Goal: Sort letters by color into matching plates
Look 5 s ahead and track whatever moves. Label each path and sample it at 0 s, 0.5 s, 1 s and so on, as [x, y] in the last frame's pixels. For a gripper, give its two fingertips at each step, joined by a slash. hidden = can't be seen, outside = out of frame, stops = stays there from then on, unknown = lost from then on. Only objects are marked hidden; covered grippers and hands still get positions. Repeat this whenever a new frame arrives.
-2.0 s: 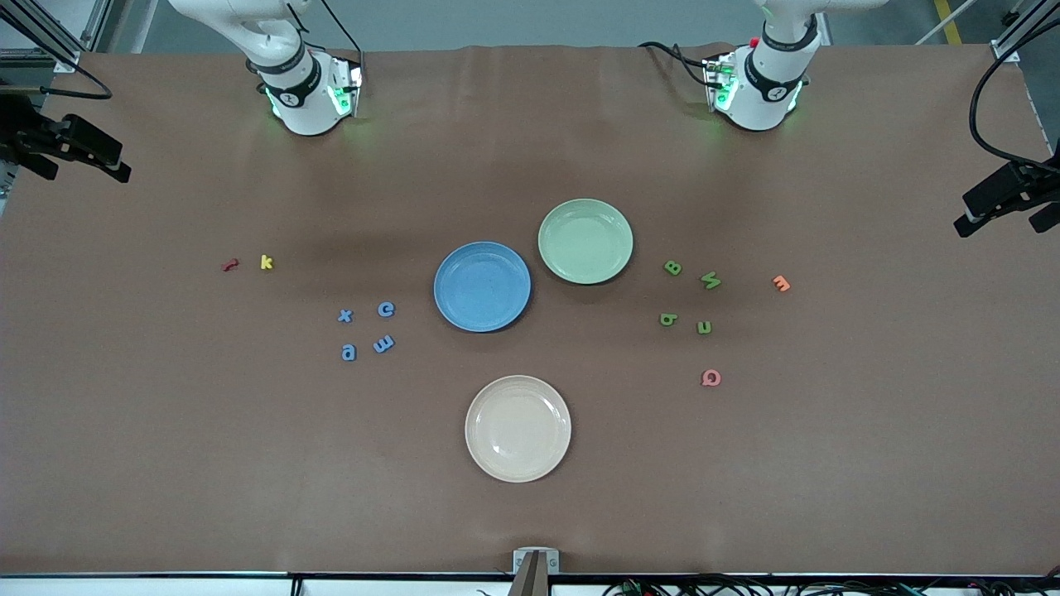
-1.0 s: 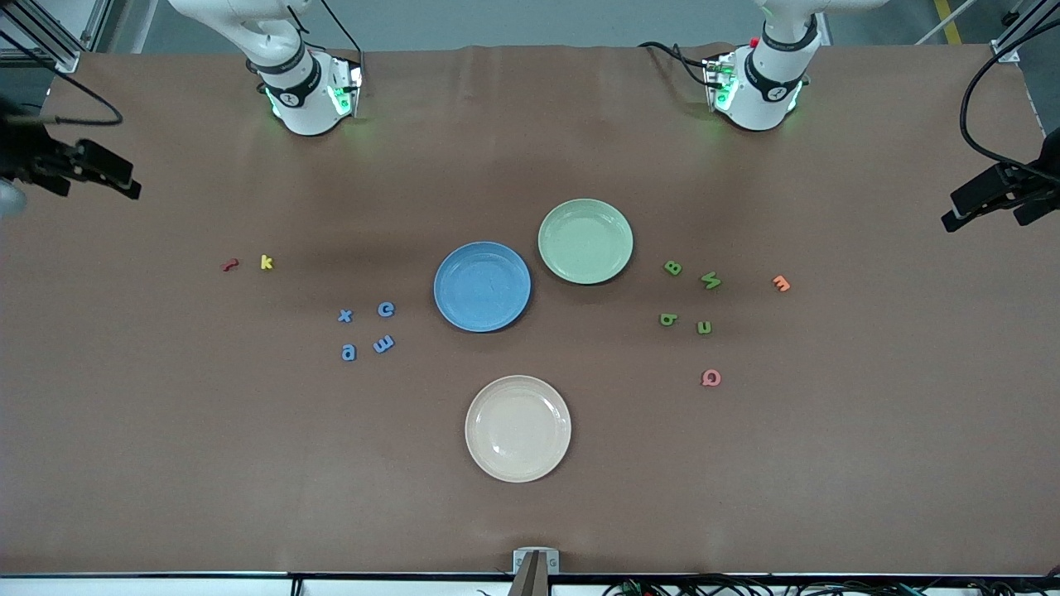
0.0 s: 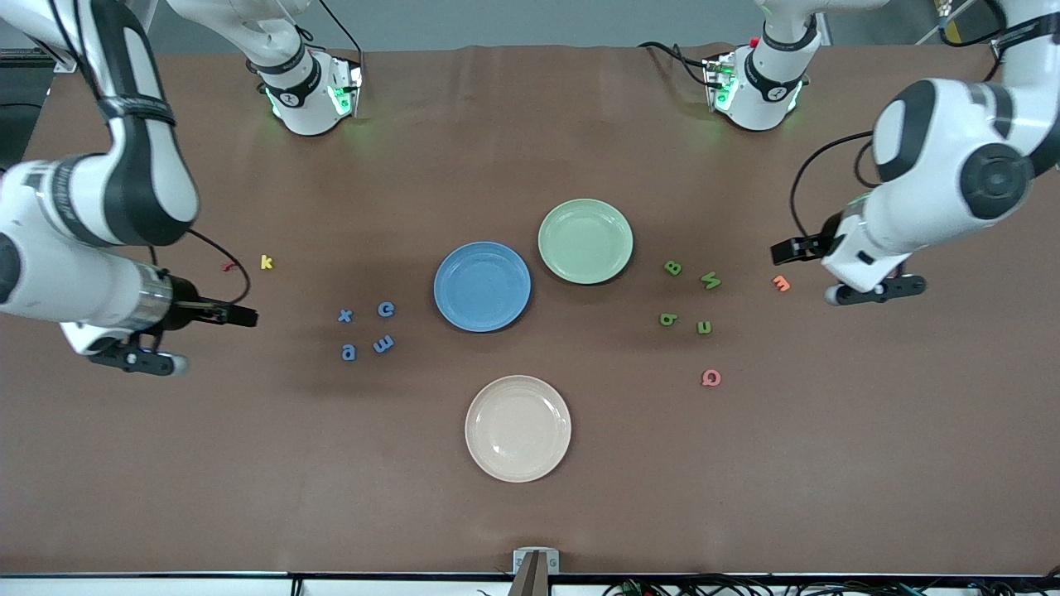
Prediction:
blue letter x: [344, 315] [344, 315] [344, 315] [344, 315] [344, 315] [344, 315] hidden hidden [434, 280] [451, 284] [464, 293]
robot's left gripper: [776, 261]/[827, 253] [726, 272]/[770, 263] [700, 289]/[740, 278] [698, 290]/[735, 277] [696, 292]/[728, 279] [697, 289]/[723, 278] [700, 287]/[715, 281] [701, 284]/[715, 279] [661, 258]/[677, 253] [610, 234]/[624, 229] [584, 223]/[599, 218]
robot's right gripper: [206, 312]/[255, 320] [281, 317]/[320, 322] [324, 313]/[354, 317] [326, 316]/[356, 319] [329, 318]/[359, 321] [333, 318]/[356, 320] [338, 318]/[350, 320] [336, 309]/[348, 312] [405, 289]/[417, 293] [439, 283]/[451, 287] [459, 290]/[470, 295]

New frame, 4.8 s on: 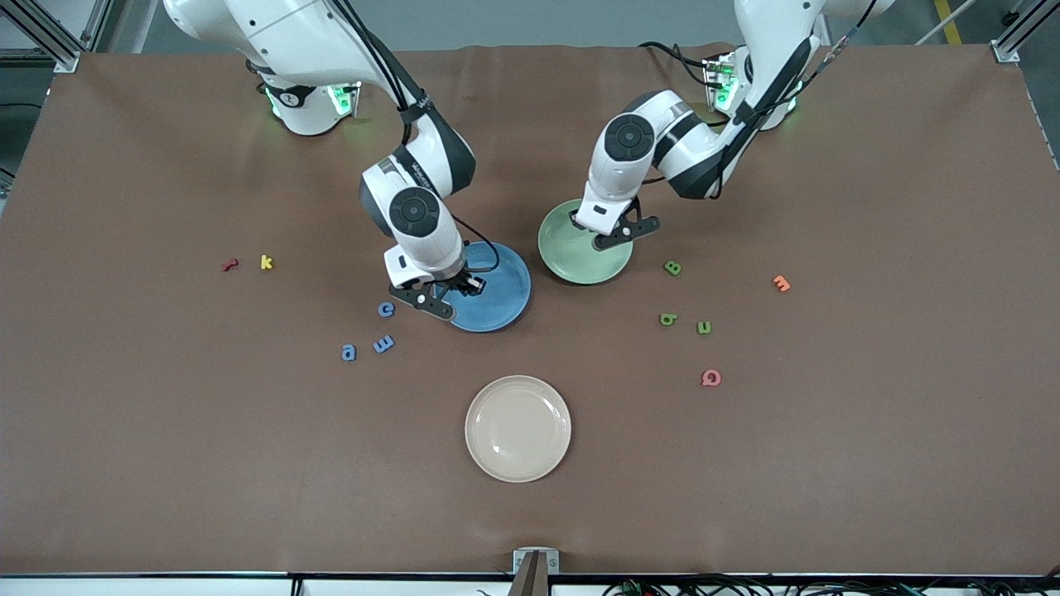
robot's left gripper: [591, 228]/[605, 223] [579, 218]/[593, 213] [567, 227]/[602, 215] [606, 262]/[642, 249] [648, 269]/[685, 258] [654, 268]/[690, 259] [657, 268]/[694, 260] [655, 270]/[688, 264] [660, 271]/[681, 267] [663, 272]/[677, 270] [657, 275]/[672, 271]
robot's right gripper: [454, 286]/[465, 291] [460, 298]/[471, 302] [451, 295]/[482, 309] [407, 315]/[448, 329] [340, 347]/[384, 353] [313, 360]/[344, 361] [313, 360]/[344, 360] [328, 353]/[356, 352] [335, 352]/[362, 351] [337, 352]/[359, 352] [341, 353]/[353, 352]

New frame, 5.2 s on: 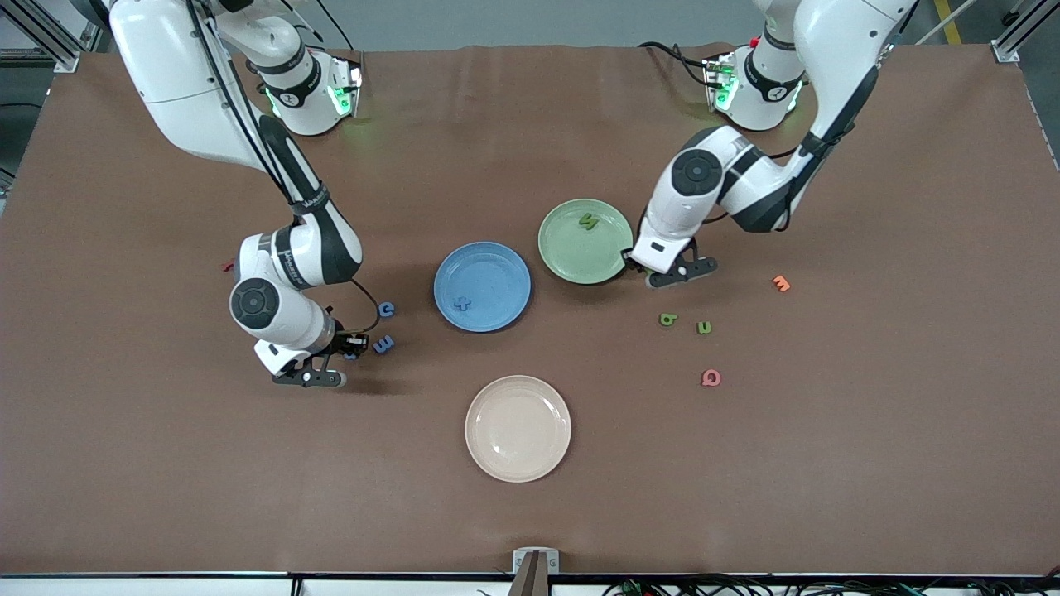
blue lowercase letter g: [349, 353] [390, 336] [437, 322] [484, 308] [494, 306] stops
green letter B: [646, 265] hidden hidden hidden [606, 238] stops
robot's left gripper: [640, 270]/[655, 265] [598, 252]/[613, 247] [594, 245]/[608, 241] [592, 245]/[620, 237] [606, 274]/[643, 259] [638, 311]/[674, 293] [653, 327]/[688, 310] [654, 329]/[685, 314] [657, 327]/[679, 317] [660, 327]/[675, 320] [653, 329]/[668, 321]
robot's right gripper: [345, 351]/[357, 351] [387, 330]/[399, 333] [457, 299]/[468, 303] [490, 292]/[501, 297] [482, 290]/[510, 303] [444, 312]/[483, 326] [377, 345]/[415, 353] [359, 344]/[385, 355] [368, 338]/[386, 355] [373, 340]/[390, 359] [382, 336]/[398, 353]

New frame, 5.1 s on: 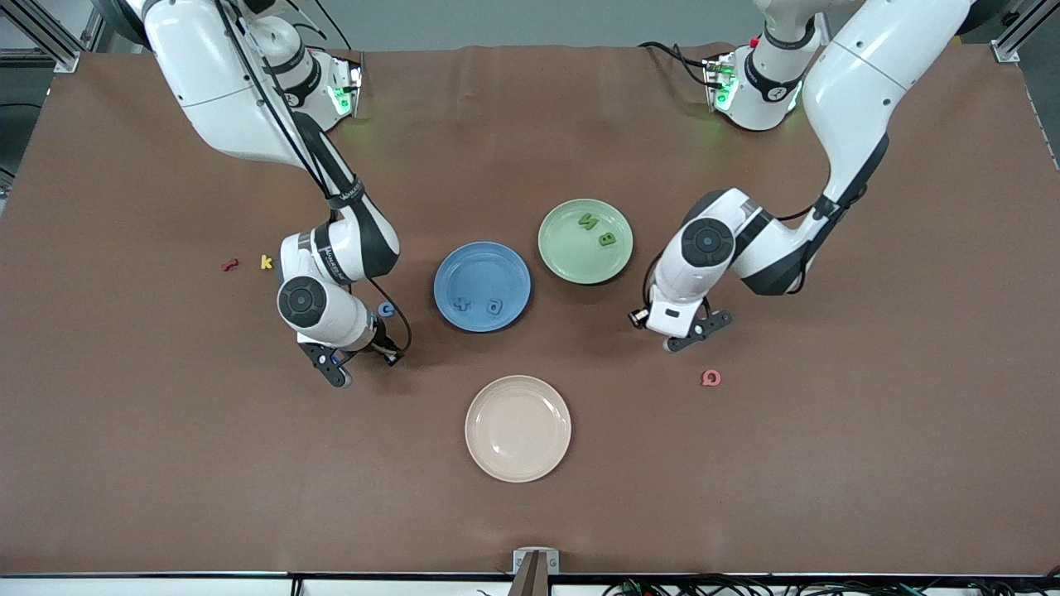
blue letter E: [383, 344] [383, 344] [383, 344] [383, 344] [434, 307] [461, 293] [483, 285] [503, 277] stops
robot's left gripper: [647, 325]/[662, 317] [600, 290]/[615, 282] [575, 268]/[591, 261] [573, 270]/[595, 259] [573, 281]/[607, 263] [618, 309]/[657, 297] [672, 323]/[713, 315] [692, 329]/[733, 323] [688, 329]/[725, 324] [691, 332]/[722, 328] [693, 332]/[718, 329]
robot's right gripper: [382, 336]/[397, 353] [377, 339]/[393, 354] [380, 343]/[390, 353] [379, 340]/[387, 348] [418, 301]/[427, 310] [488, 265]/[495, 274] [496, 268]/[504, 277] [494, 266]/[508, 281] [479, 262]/[512, 287] [435, 289]/[476, 302] [372, 306]/[414, 311]

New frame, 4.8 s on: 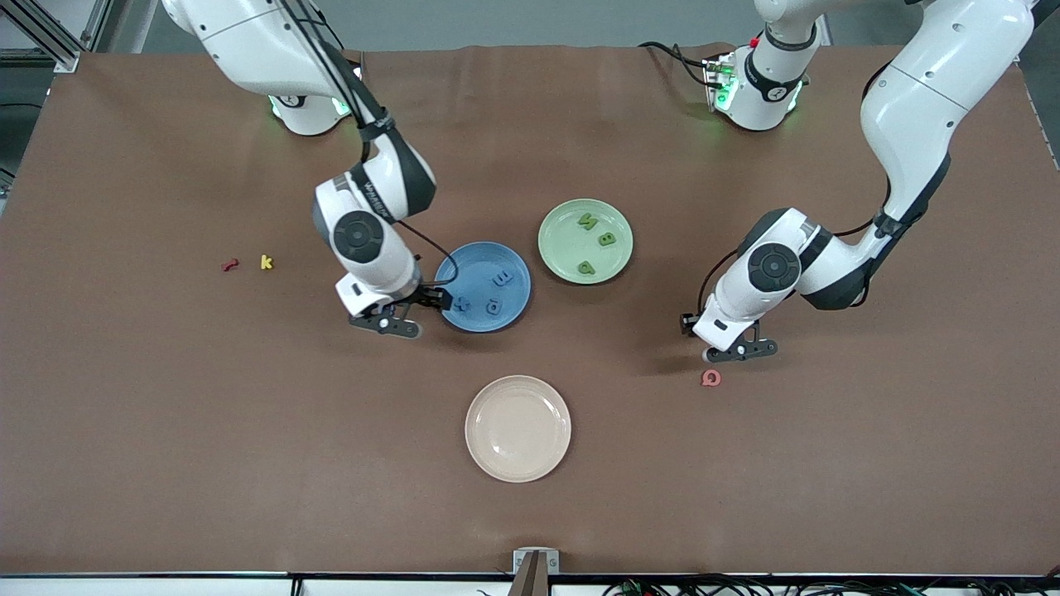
blue capital letter G: hidden hidden [386, 308] [386, 308] [386, 308] [386, 308] [404, 303] [423, 298] [447, 288] stops
robot's left gripper: [692, 333]/[720, 329] [698, 332]/[712, 330] [700, 332]/[711, 330] [680, 312]/[693, 310] [627, 272]/[639, 268] [586, 240]/[598, 236] [565, 234]/[577, 231] [562, 239]/[574, 235] [552, 249]/[589, 237] [593, 273]/[636, 262] [670, 290]/[715, 278]
robot's right gripper: [396, 300]/[438, 308] [342, 320]/[384, 324] [350, 314]/[392, 316] [359, 309]/[399, 311] [368, 309]/[401, 310] [373, 310]/[398, 311] [378, 311]/[393, 312] [399, 300]/[414, 303] [445, 279]/[460, 284] [450, 272]/[470, 279] [439, 267]/[479, 281]

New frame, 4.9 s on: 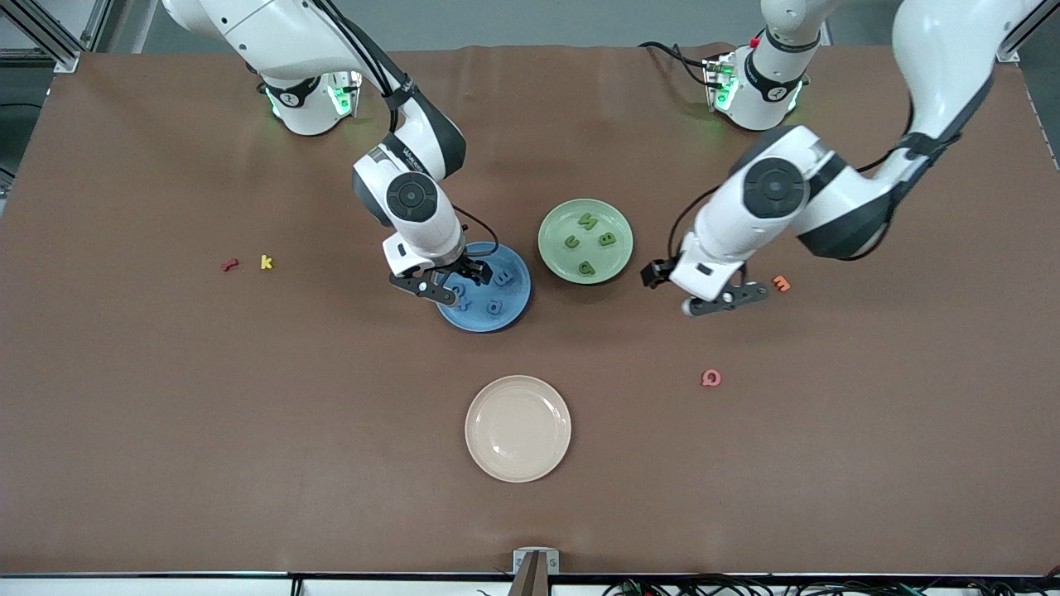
robot's left gripper: [654, 284]/[700, 273] [688, 298]/[733, 285] [718, 303]/[763, 295] [777, 298]/[824, 296] [864, 279]/[914, 275] [958, 242]/[1020, 238] [997, 244]/outside [986, 243]/outside [989, 248]/outside [989, 248]/outside [987, 240]/outside
robot's right gripper: [439, 267]/[478, 281] [439, 267]/[478, 281] [438, 267]/[478, 281] [383, 291]/[426, 301] [239, 286]/[292, 286] [153, 249]/[212, 250] [103, 217]/[166, 217] [69, 201]/[134, 203] [62, 199]/[128, 202] [56, 196]/[122, 199] [38, 186]/[107, 189]

